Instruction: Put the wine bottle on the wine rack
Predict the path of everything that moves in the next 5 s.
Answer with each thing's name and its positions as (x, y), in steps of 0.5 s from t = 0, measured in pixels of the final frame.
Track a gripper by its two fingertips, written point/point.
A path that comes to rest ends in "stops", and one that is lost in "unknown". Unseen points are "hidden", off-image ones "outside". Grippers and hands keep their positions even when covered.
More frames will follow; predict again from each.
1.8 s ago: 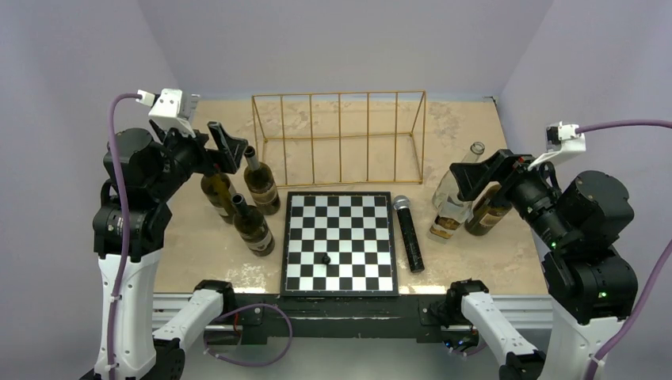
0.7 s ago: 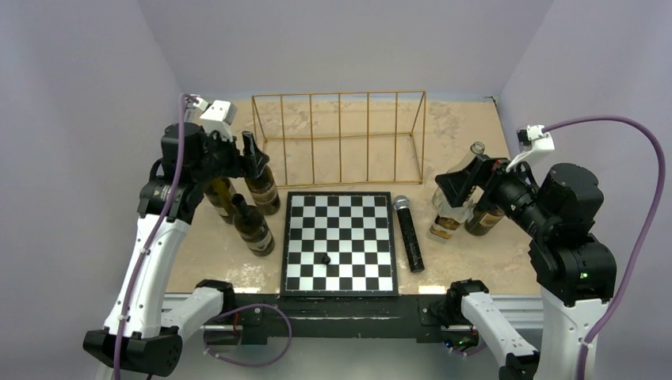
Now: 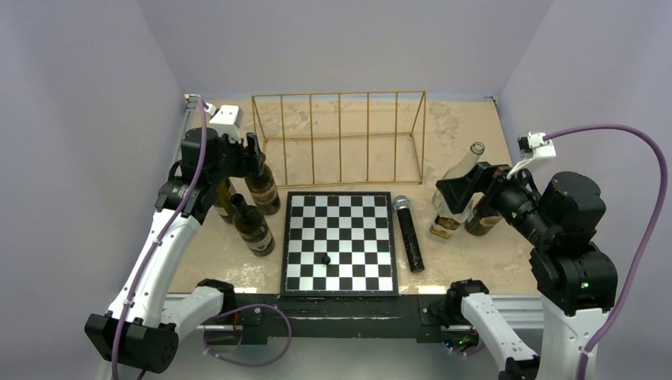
green wine bottle with silver neck: (261, 185) (261, 185) (260, 159) (263, 155) (265, 158) (266, 157) (267, 153) stops
robot's left gripper: (239, 153)/(263, 156) (246, 154)/(257, 155) (239, 121)/(251, 123) (247, 117)/(258, 118) (252, 118)/(263, 119) (255, 116)/(265, 117) (257, 115)/(267, 116) (260, 104)/(270, 104) (263, 106)/(273, 105) (257, 112)/(278, 110) (258, 107)/(278, 105)
robot's right gripper: (439, 180)/(472, 177) (441, 181)/(475, 177) (446, 184)/(482, 180) (446, 185)/(481, 179) (444, 191)/(478, 183) (445, 196)/(479, 187) (443, 197)/(476, 189) stops

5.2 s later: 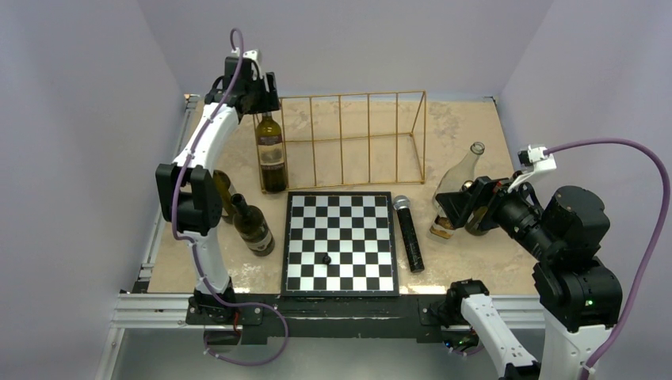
dark wine bottle with white label: (252, 228) (252, 228) (252, 228) (252, 228) (253, 228) (256, 229) (251, 223) (269, 177) (287, 144) (291, 146) (294, 149)
robot's left gripper: (257, 107)/(278, 105) (239, 83)/(270, 81) (229, 137)/(261, 145) (229, 201)/(260, 207) (236, 204)/(261, 210) (241, 200)/(251, 203) (232, 193)/(242, 196) (243, 144)/(253, 148) (263, 102)/(273, 104) (277, 105)/(287, 107) (285, 108)/(294, 111)
robot's right gripper: (439, 193)/(471, 188) (436, 195)/(467, 188) (432, 195)/(462, 187) (428, 198)/(456, 192) (426, 200)/(453, 192) (423, 200)/(448, 191) (423, 202)/(448, 193) (424, 205)/(449, 196) (423, 205)/(448, 197) (421, 206)/(445, 199) (420, 209)/(445, 202)

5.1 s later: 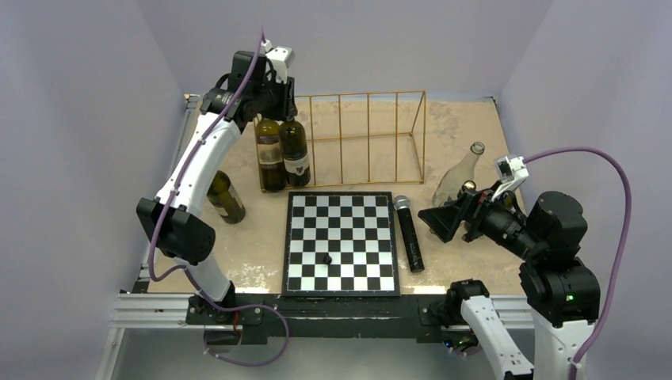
robot's left gripper: (286, 109)/(295, 111) (289, 111)/(298, 113) (289, 114)/(299, 116) (291, 113)/(301, 115) (294, 106)/(303, 107) (294, 105)/(303, 105) (287, 119)/(310, 120) (282, 109)/(309, 111) (268, 88)/(300, 92) (241, 113)/(275, 125) (232, 146)/(265, 155)
robot's right gripper: (420, 210)/(445, 202) (421, 212)/(445, 204) (421, 212)/(445, 204) (420, 212)/(444, 205) (419, 212)/(444, 204) (418, 206)/(443, 201) (418, 205)/(443, 200) (421, 202)/(447, 198) (448, 192)/(483, 195) (461, 191)/(490, 199) (458, 189)/(478, 195)

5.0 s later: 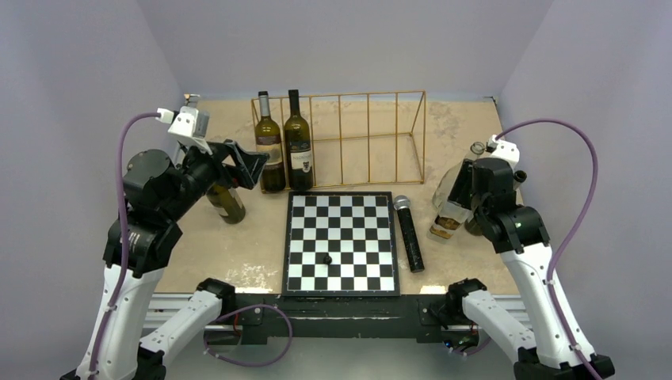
clear bottle with black and gold label: (452, 215) (452, 214) (451, 209) (424, 187) (360, 158) (338, 154) (330, 155) (329, 153) stops
robot's left gripper: (233, 145)/(266, 154) (233, 151)/(266, 159) (231, 152)/(265, 160) (231, 156)/(265, 165) (224, 160)/(258, 172) (221, 162)/(256, 174) (222, 164)/(256, 176) (224, 165)/(258, 177) stops
robot's right gripper: (458, 187)/(480, 193) (463, 190)/(474, 194) (465, 191)/(476, 193) (437, 159)/(448, 159) (359, 125)/(369, 123) (327, 117)/(337, 115) (324, 127)/(332, 125) (321, 123)/(330, 120) (320, 117)/(329, 115) (316, 116)/(328, 114) (312, 122)/(335, 120)

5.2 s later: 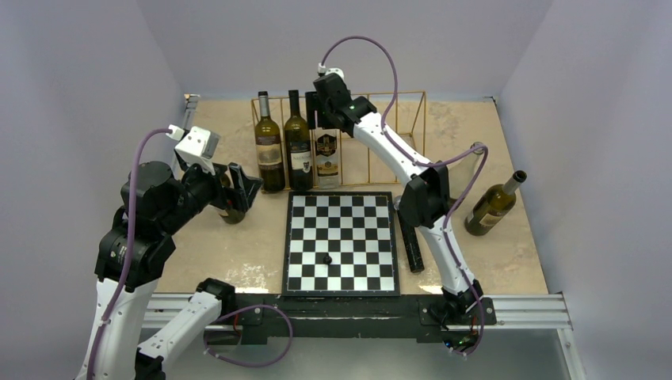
tall clear glass bottle: (457, 182) (457, 182) (457, 182) (457, 182) (457, 182) (456, 182) (450, 181) (420, 168) (391, 155) (367, 154) (359, 152)
robot's right gripper: (312, 123)/(336, 121) (333, 89)/(367, 85) (428, 123)/(468, 121) (455, 156)/(486, 162) (459, 154)/(480, 162) (469, 151)/(480, 156) (462, 152)/(474, 155) (453, 128)/(466, 131) (402, 117)/(414, 118) (369, 115)/(381, 115) (361, 115)/(372, 114)

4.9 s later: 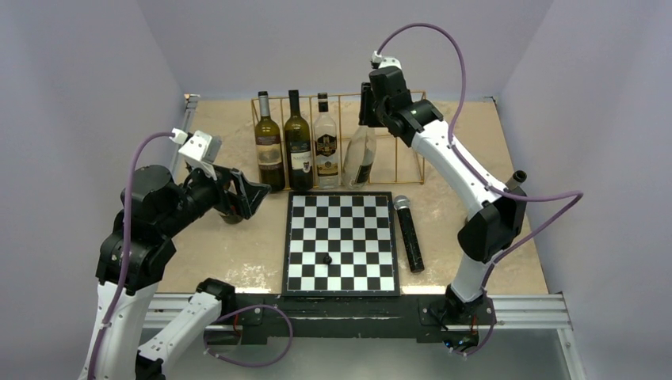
olive wine bottle with brown label: (492, 207) (492, 207) (492, 207) (492, 207) (492, 207) (492, 207) (492, 207) (492, 207) (492, 207) (492, 207) (487, 188)
robot's right gripper: (363, 115)/(374, 114) (354, 114)/(364, 113) (348, 108)/(358, 107) (348, 104)/(359, 103) (340, 113)/(364, 111) (358, 96)/(390, 95) (437, 133)/(476, 137) (498, 157)/(534, 177) (500, 184)/(521, 202) (512, 189)/(517, 193) (503, 160)/(512, 165)

